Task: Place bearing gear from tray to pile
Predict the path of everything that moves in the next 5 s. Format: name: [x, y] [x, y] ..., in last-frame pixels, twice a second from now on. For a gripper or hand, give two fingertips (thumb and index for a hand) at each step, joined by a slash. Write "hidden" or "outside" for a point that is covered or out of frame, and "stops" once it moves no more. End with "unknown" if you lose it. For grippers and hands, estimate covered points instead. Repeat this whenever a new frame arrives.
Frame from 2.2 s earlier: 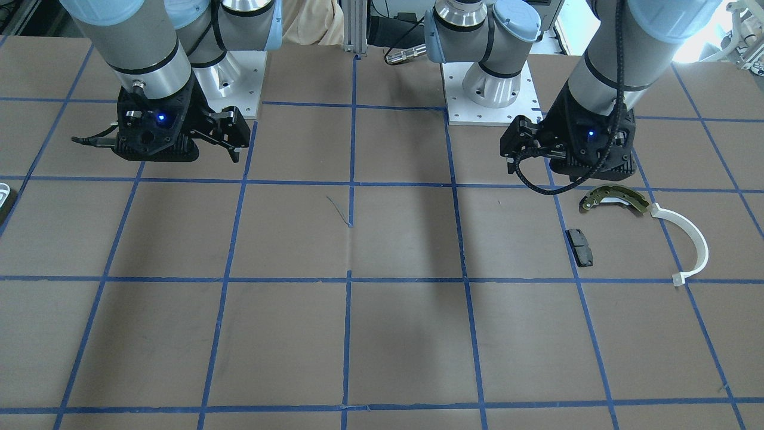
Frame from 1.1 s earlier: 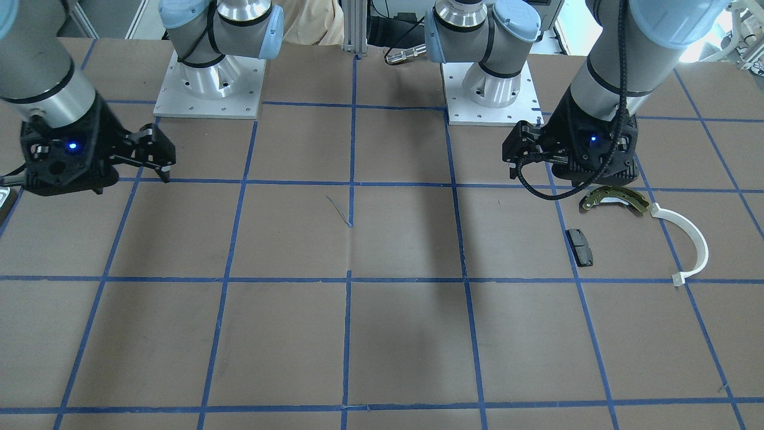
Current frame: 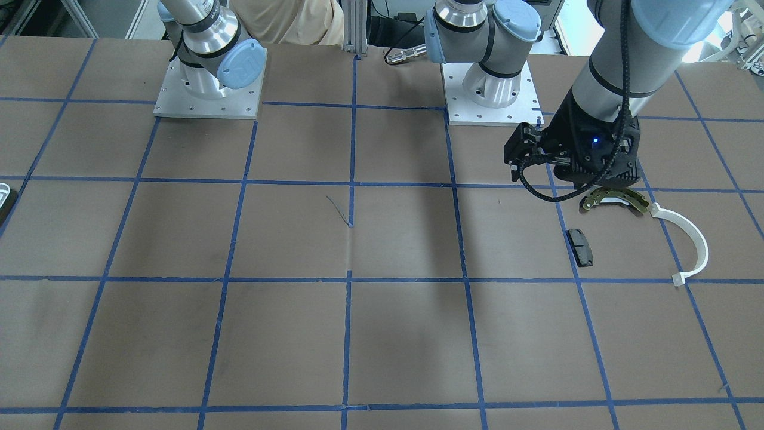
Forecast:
robot's left gripper: [571, 185]/[515, 178] [571, 187]/[515, 180] [571, 188]/[515, 181] [571, 191]/[515, 184] [573, 194]/[517, 187] [575, 191]/[518, 184] [578, 177]/[520, 170] [554, 184]/[499, 175] [557, 183]/[503, 174] [566, 183]/[512, 177] [567, 181]/[513, 175]
robot's right gripper: outside outside outside outside outside outside outside outside outside outside [170, 237]/[156, 240]

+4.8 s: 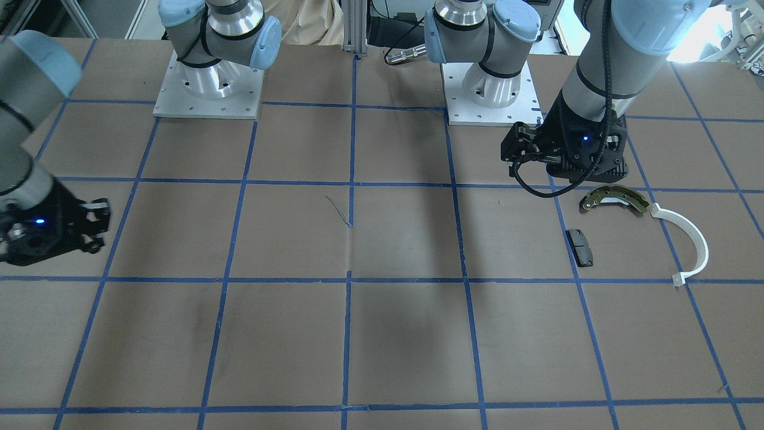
human hand: outside outside outside outside outside [413, 12]/[420, 16] [395, 27]/[401, 31] [383, 38]/[388, 43] [396, 31]/[401, 36] [409, 24]/[415, 29] [417, 21]/[423, 25]
robot's left gripper: [566, 179]/[512, 174] [568, 189]/[514, 184] [566, 195]/[512, 190] [566, 197]/[512, 192] [545, 197]/[494, 193] [469, 211]/[422, 206] [422, 227]/[379, 221] [398, 231]/[357, 224] [390, 230]/[353, 223] [384, 232]/[357, 226] [375, 232]/[364, 230]
robot's right gripper: [90, 244]/[76, 249] [262, 223]/[250, 225] [345, 228]/[335, 228] [368, 230]/[348, 230] [292, 247]/[246, 252] [144, 239]/[89, 253] [26, 214]/outside outside outside outside outside

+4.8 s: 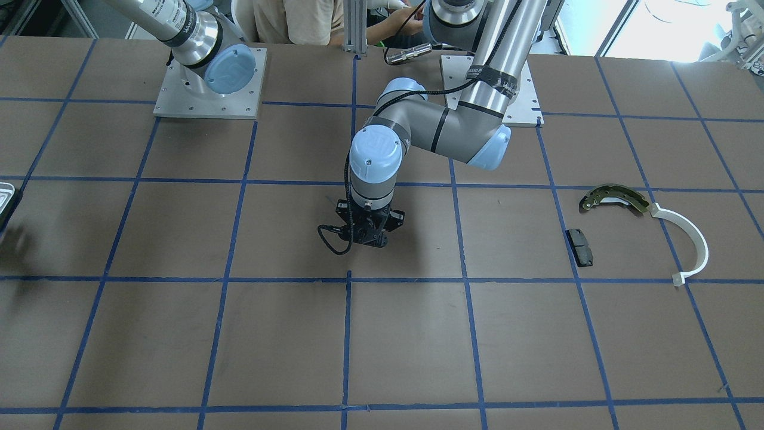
human hand: [417, 20]/[423, 25] [417, 21]/[423, 26] [415, 26]/[421, 31] [409, 31]/[416, 37] [403, 14]/[409, 17] [405, 8]/[412, 10] [409, 4]/[416, 4] outside outside outside outside
robot's left gripper: [381, 232]/[358, 227] [378, 237]/[367, 236] [457, 266]/[446, 265] [563, 274]/[552, 275] [627, 265]/[615, 265] [627, 249]/[616, 249] [616, 242]/[606, 242] [623, 245]/[599, 245] [648, 258]/[605, 259] [576, 261]/[529, 264] [505, 253]/[458, 254]
robot's right gripper: outside outside outside outside outside [95, 232]/[81, 237] [242, 210]/[230, 212] [324, 207]/[313, 207] [372, 224]/[361, 223] [377, 240]/[353, 237] [313, 234]/[262, 233]

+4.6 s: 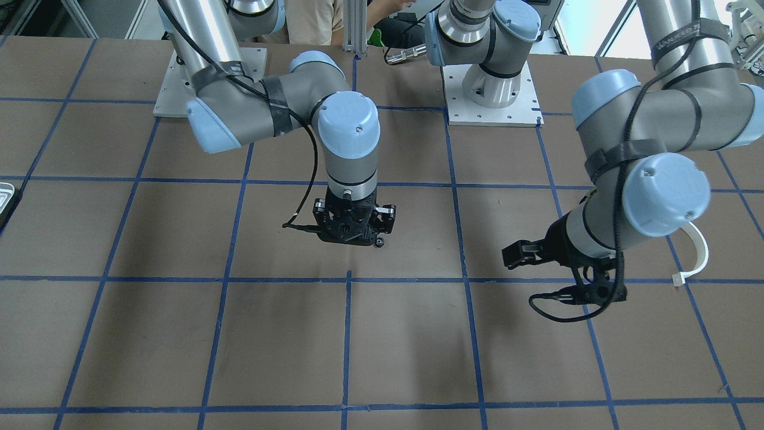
robot's left gripper: [551, 260]/[504, 263] [486, 249]/[439, 251] [413, 252]/[368, 251] [396, 244]/[355, 242] [398, 240]/[360, 238] [389, 242]/[368, 241] [385, 242]/[375, 242] [440, 255]/[428, 255] [569, 258]/[557, 258] [632, 242]/[622, 242] [639, 239]/[630, 239]
robot's right gripper: [368, 241]/[332, 238] [284, 225]/[231, 225] [225, 179]/[165, 177] [216, 159]/[152, 155] [224, 150]/[161, 150] [225, 151]/[163, 151] stops

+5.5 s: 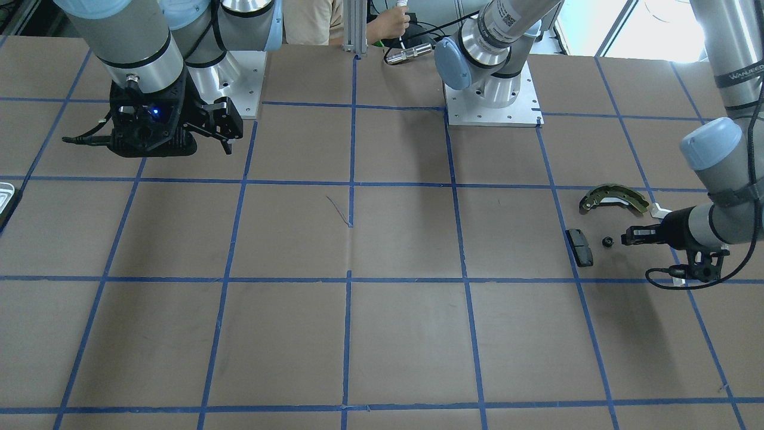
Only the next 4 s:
robot's left gripper: [631, 240]/[622, 240] [629, 242]/[620, 242] [625, 241]/[616, 241] [639, 243]/[614, 243] [661, 248]/[620, 247] [607, 245]/[555, 239] [542, 212]/[487, 204] [537, 198]/[483, 190] [540, 185]/[487, 177]
robot's right gripper: [228, 151]/[168, 153] [228, 152]/[168, 153] [228, 153]/[168, 155] [228, 153]/[167, 156] [220, 157]/[158, 159] [218, 158]/[156, 160] [217, 158]/[155, 161] [216, 166]/[152, 170] [223, 167]/[161, 172]

